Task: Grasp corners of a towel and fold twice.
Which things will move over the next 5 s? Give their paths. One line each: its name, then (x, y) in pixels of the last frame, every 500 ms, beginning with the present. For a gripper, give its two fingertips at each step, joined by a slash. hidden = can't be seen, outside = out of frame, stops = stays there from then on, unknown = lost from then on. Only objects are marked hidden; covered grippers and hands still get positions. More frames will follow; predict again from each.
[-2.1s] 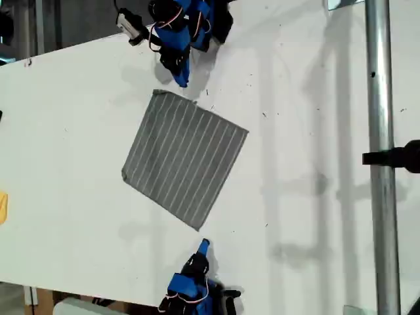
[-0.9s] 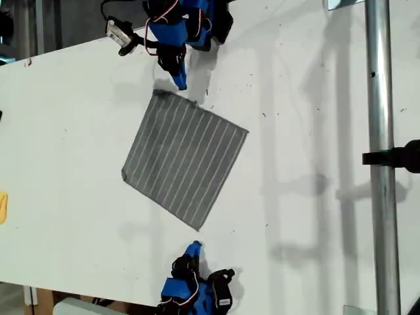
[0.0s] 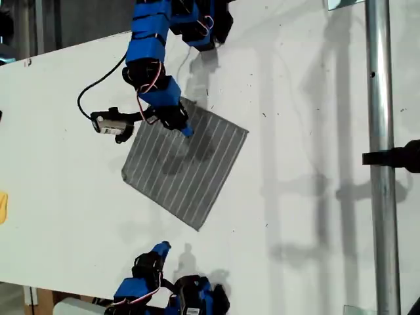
grey striped towel: (183, 157) (183, 157) (183, 157) (183, 158) (182, 158) (182, 158) (182, 158) (182, 157) (188, 160) (202, 166) (202, 166)
robot's left gripper: (166, 243)/(166, 243) (165, 235)/(165, 235) (167, 233)/(167, 233) (168, 234)/(168, 234) (170, 234)/(170, 234) (174, 231)/(177, 219) (187, 224)/(190, 213) (198, 225)/(200, 214) (200, 218)/(200, 217) (213, 228)/(214, 227) (209, 230)/(209, 229)
robot's right gripper: (186, 130)/(186, 130) (200, 122)/(201, 124) (211, 122)/(225, 137) (224, 125)/(236, 137) (227, 128)/(227, 128) (227, 128)/(227, 128) (226, 128)/(227, 129) (227, 128)/(227, 129) (226, 129)/(227, 129) (245, 139)/(246, 140) (237, 130)/(238, 130)

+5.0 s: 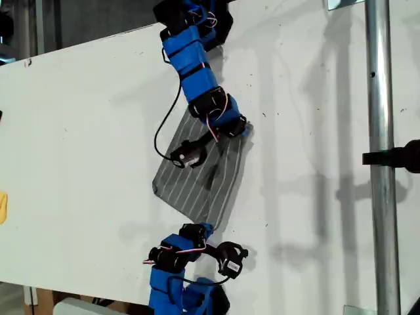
grey striped towel: (202, 166) (192, 158) (171, 152) (176, 152) (179, 151) (178, 150) (178, 149) (178, 149) (179, 143) (181, 133) (182, 123)
robot's left gripper: (209, 230)/(209, 229) (165, 202)/(165, 201) (133, 192)/(133, 191) (148, 188)/(148, 187) (163, 195)/(163, 195) (165, 210)/(168, 199) (180, 232)/(182, 221) (216, 241)/(216, 235) (222, 243)/(222, 243) (222, 243)/(222, 243) (217, 241)/(217, 241)
robot's right gripper: (237, 130)/(238, 130) (187, 116)/(187, 116) (154, 105)/(154, 105) (192, 98)/(192, 98) (203, 109)/(204, 110) (190, 93)/(196, 110) (201, 68)/(202, 93) (203, 64)/(198, 94) (198, 81)/(194, 107) (181, 106)/(180, 112) (183, 76)/(183, 77)

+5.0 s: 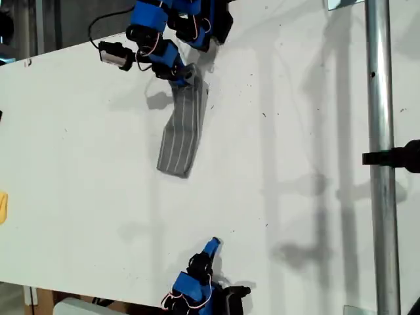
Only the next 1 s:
grey striped towel: (182, 123) (180, 136) (178, 149)
robot's right gripper: (183, 76)/(183, 77) (169, 139)/(168, 142) (151, 155)/(148, 165)

